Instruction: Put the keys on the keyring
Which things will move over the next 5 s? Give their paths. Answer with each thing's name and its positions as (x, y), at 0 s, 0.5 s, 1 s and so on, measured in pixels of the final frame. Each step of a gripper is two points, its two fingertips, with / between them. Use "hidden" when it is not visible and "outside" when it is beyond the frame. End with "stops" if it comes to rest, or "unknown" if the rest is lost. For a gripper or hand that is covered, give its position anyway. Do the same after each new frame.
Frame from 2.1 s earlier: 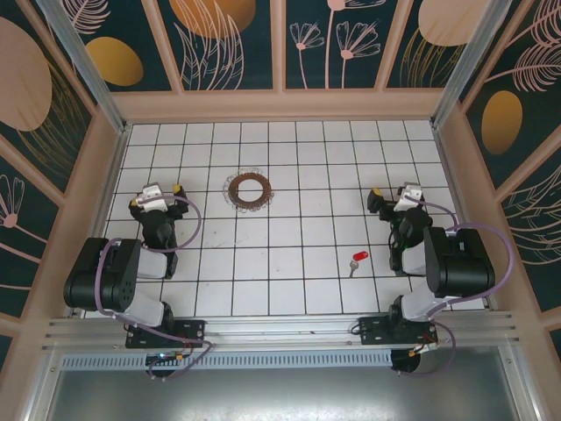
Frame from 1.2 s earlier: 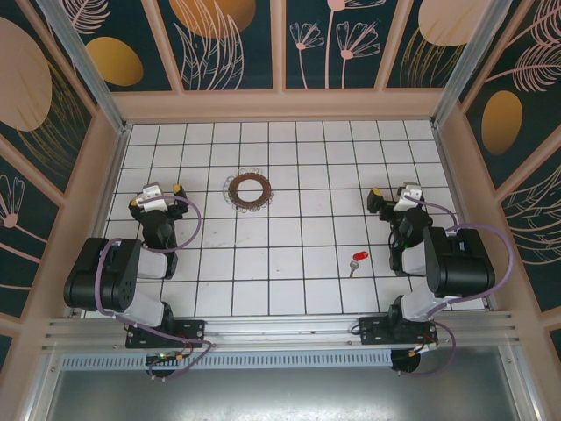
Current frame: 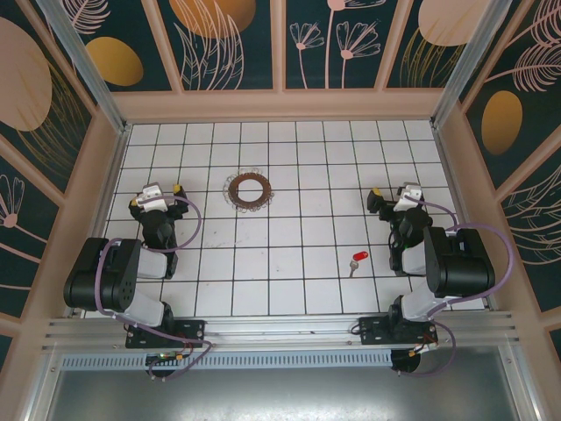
metal ring disc with keyrings: (250, 190) (250, 190) (250, 190) (250, 190) (251, 196) (254, 204) (257, 213) (259, 228) stops
robot's left gripper: (142, 195)/(173, 187) (144, 195)/(175, 187) (145, 181)/(177, 172) (189, 165)/(216, 158) (239, 180)/(261, 177) (255, 194)/(275, 194) (261, 220)/(280, 221) (263, 204)/(283, 207) (265, 205)/(278, 207) stops
robot's right gripper: (378, 188)/(407, 191) (378, 187)/(408, 190) (370, 165)/(401, 168) (324, 157)/(350, 159) (310, 182)/(333, 181) (314, 181)/(338, 179) (317, 185)/(340, 183) (311, 192)/(331, 189) (315, 205)/(335, 203) (318, 201)/(338, 199) (322, 199)/(342, 198)

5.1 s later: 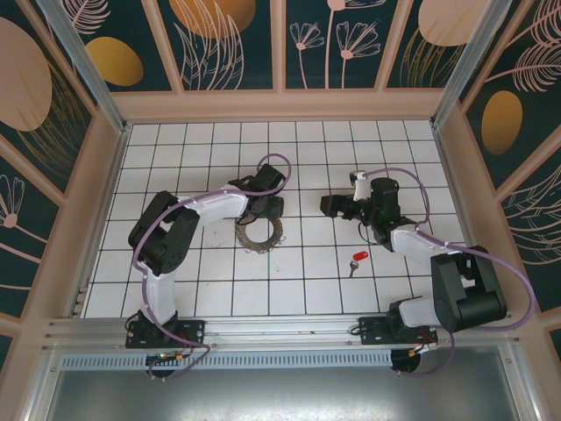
metal ring disc with keyrings: (259, 231) (260, 231) (261, 232) (263, 234) (264, 236) (263, 237) (263, 239) (264, 243) stops
robot's left gripper: (263, 207)/(277, 209) (265, 208)/(277, 210) (269, 209)/(277, 210) (272, 212)/(278, 212) (277, 214)/(283, 215) (275, 216)/(282, 217) (277, 217)/(285, 219) (281, 221)/(286, 222) (283, 225)/(287, 226) (285, 228)/(290, 230) (280, 224)/(288, 228)

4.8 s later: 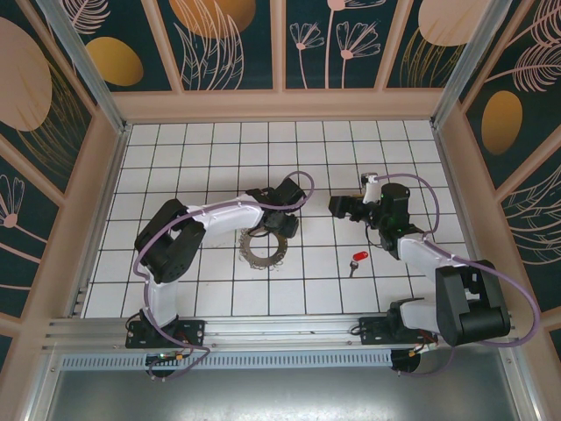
metal ring disc with keyrings: (264, 246) (264, 246) (263, 248) (265, 251) (266, 253) (266, 253) (267, 252) (270, 248) (274, 247) (293, 244) (288, 253)
robot's left gripper: (281, 226)/(290, 229) (279, 226)/(286, 230) (280, 229)/(285, 232) (284, 233)/(288, 235) (288, 236)/(291, 238) (288, 237)/(290, 239) (288, 238)/(288, 238) (282, 227)/(282, 227) (276, 224)/(276, 224) (285, 233)/(285, 233) (287, 235)/(287, 235)
robot's right gripper: (331, 198)/(352, 197) (331, 197)/(352, 196) (331, 197)/(352, 196) (331, 197)/(352, 196) (331, 199)/(353, 198) (332, 198)/(354, 197) (333, 197)/(354, 197) (324, 207)/(334, 201) (297, 234)/(297, 224) (290, 239)/(289, 236) (290, 243)/(289, 236)

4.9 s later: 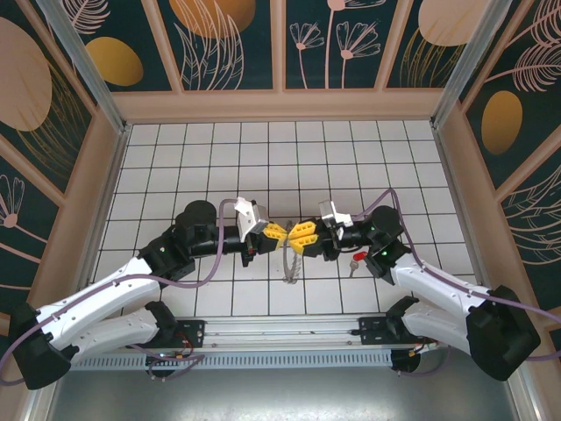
metal ring disc with keyrings: (290, 252) (278, 257) (287, 257) (291, 257) (287, 255) (284, 254) (284, 253) (287, 252) (290, 250) (287, 255) (286, 255)
robot's left gripper: (287, 235)/(287, 235) (287, 234)/(287, 234) (287, 235)/(287, 235) (288, 234)/(288, 234) (289, 235)/(289, 235) (286, 230)/(287, 237) (285, 228)/(288, 240) (291, 237)/(291, 237) (289, 233)/(289, 233) (286, 241)/(286, 241) (286, 238)/(287, 247)

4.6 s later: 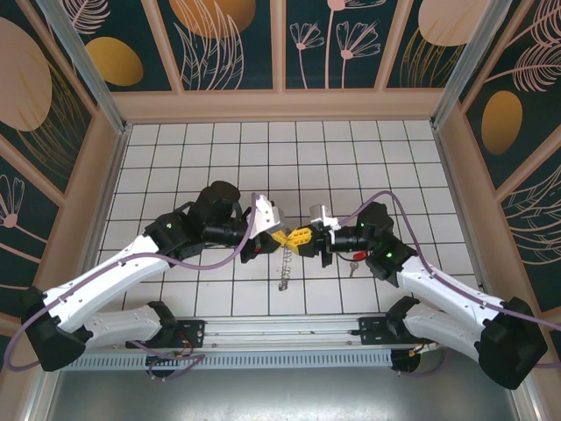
robot's right gripper: (287, 242)/(287, 242) (288, 239)/(288, 239) (290, 239)/(290, 238) (288, 233)/(288, 232) (284, 241)/(284, 241) (284, 237)/(284, 237) (292, 234)/(292, 233) (292, 233)/(292, 232) (291, 231)/(292, 221) (284, 240)/(285, 233) (281, 241)/(281, 240)

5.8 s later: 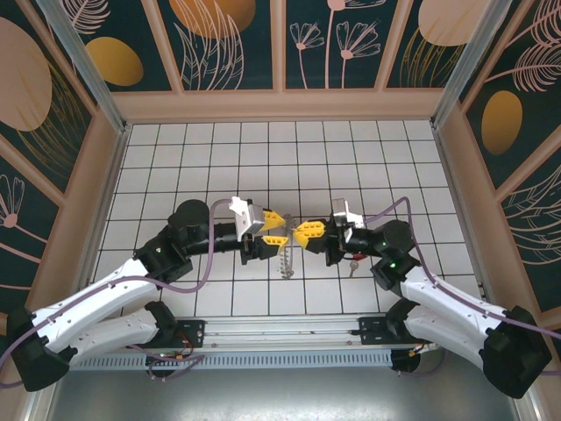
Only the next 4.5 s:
metal ring disc with keyrings: (288, 246) (290, 250) (291, 250) (295, 251) (283, 261) (284, 259) (279, 251) (278, 253) (284, 265) (293, 262)
robot's left gripper: (285, 223)/(288, 239) (291, 226)/(292, 236) (295, 234)/(295, 235) (288, 232)/(288, 232) (279, 240)/(279, 240) (278, 243)/(278, 243) (278, 243)/(278, 243) (276, 236)/(278, 247) (281, 231)/(283, 243) (288, 232)/(289, 240)
robot's right gripper: (295, 232)/(295, 232) (298, 237)/(298, 237) (299, 235)/(299, 235) (292, 242)/(294, 223) (290, 249)/(293, 235) (286, 252)/(288, 243) (282, 246)/(282, 242) (285, 239)/(285, 239) (292, 247)/(292, 247) (298, 245)/(298, 245)

